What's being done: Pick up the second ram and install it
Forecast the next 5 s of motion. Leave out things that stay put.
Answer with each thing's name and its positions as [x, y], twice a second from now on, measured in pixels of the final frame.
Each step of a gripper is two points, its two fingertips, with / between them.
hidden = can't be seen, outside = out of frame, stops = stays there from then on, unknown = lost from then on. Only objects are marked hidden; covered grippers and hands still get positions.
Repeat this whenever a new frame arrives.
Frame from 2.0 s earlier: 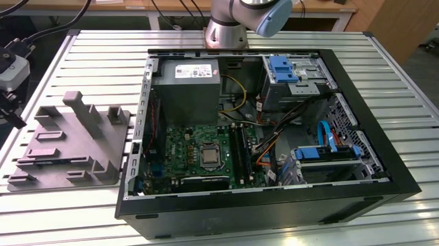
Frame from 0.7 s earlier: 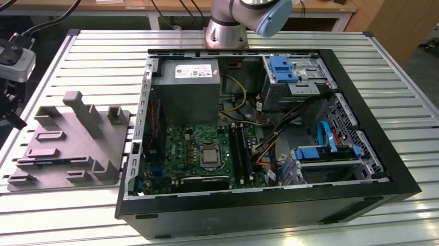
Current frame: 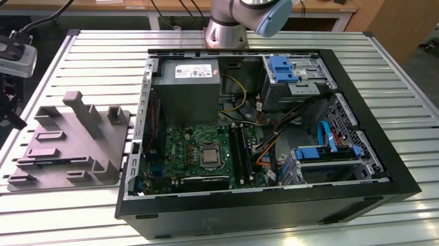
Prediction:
gripper: [23, 128]/[23, 128] [23, 128]/[23, 128] [23, 129]/[23, 129] [23, 130]/[23, 130] [24, 131]/[24, 131] [25, 133]/[25, 133] [26, 135]/[26, 136] [27, 138]/[27, 138] [28, 140]/[28, 140] [28, 142]/[28, 142] [30, 144]/[30, 145]

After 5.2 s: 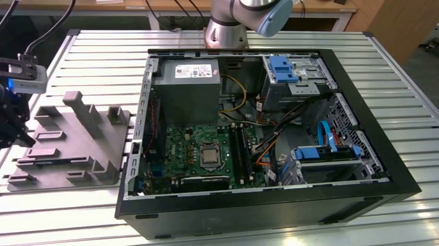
gripper: [31, 146]/[31, 146] [34, 148]/[34, 148] [36, 149]/[36, 149] [39, 150]/[39, 150] [43, 151]/[42, 151] [44, 152]/[44, 152] [46, 154]/[46, 154] [49, 156]/[49, 156] stops

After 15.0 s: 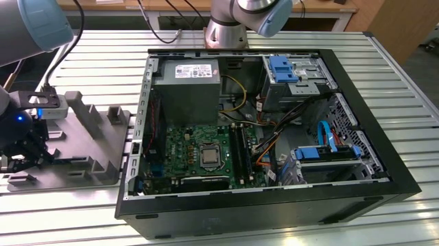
RAM stick: [54, 162] [54, 162] [54, 162] [54, 162] [53, 161] [51, 160] [50, 159] [49, 159] [48, 158] stops
gripper: [50, 162]/[50, 163] [50, 162]/[50, 163] [50, 162]/[50, 163] [50, 162]/[50, 163] [49, 161]/[49, 162] [48, 160]/[48, 161] [47, 159]/[46, 160] [45, 158]/[45, 159] [44, 157]/[44, 158] stops

